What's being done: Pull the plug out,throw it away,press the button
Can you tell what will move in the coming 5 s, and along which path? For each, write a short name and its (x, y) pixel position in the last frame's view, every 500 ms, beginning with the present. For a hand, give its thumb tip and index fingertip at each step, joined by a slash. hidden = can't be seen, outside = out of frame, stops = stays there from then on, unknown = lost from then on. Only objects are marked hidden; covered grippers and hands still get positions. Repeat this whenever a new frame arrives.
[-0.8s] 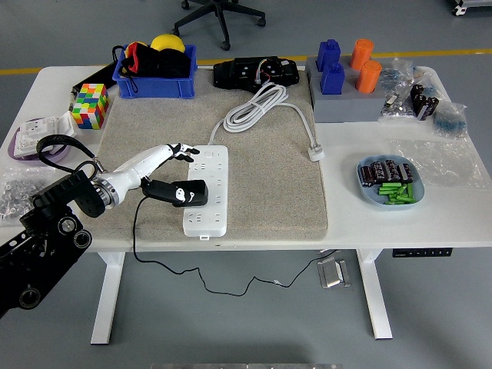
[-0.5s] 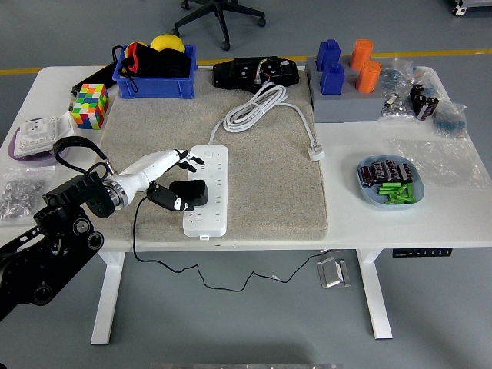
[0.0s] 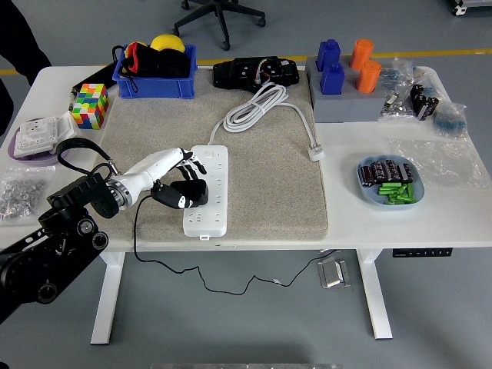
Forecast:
black power adapter plug: (189, 192) (190, 184) (185, 175) (159, 166) (154, 168) (151, 174) stops
white and black robot hand: (198, 204)/(206, 173) (199, 195)/(205, 165) (194, 185)/(198, 156) (169, 175)/(170, 147) (164, 175)/(163, 147) (168, 172)/(168, 129) (192, 152)/(192, 108) (194, 156)/(204, 138) (195, 165)/(209, 149) (195, 170)/(209, 155) (198, 171)/(211, 155)
human hand with watch on the right: outside outside (184, 74)/(205, 83) (203, 144)/(232, 158) (205, 142)/(232, 155) (208, 135)/(234, 147) (209, 136)/(233, 147) (209, 135)/(223, 145) (209, 135)/(217, 145) stops
human hand on the left: outside outside (18, 47)/(20, 55) (70, 13)/(66, 18) (79, 26)/(77, 32) (80, 39)/(79, 46) (82, 41)/(81, 46) stops

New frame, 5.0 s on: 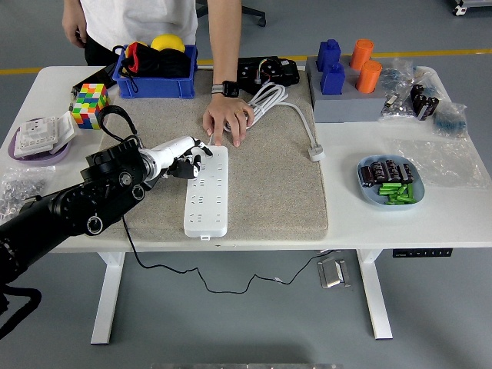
white and black robot hand: (198, 171)/(211, 155) (199, 171)/(214, 155) (200, 135)/(216, 113) (144, 115)/(147, 92) (115, 101)/(101, 73) (88, 86)/(59, 53) (91, 91)/(60, 60) stops
human hand with watch on the right: (210, 135)/(218, 145) (210, 135)/(218, 145) (209, 135)/(218, 145) (198, 87)/(214, 97) outside outside outside outside outside outside outside
human hand on the left: (84, 42)/(83, 47) (84, 42)/(83, 47) (85, 41)/(84, 46) (62, 17)/(58, 20) outside outside outside outside outside outside outside

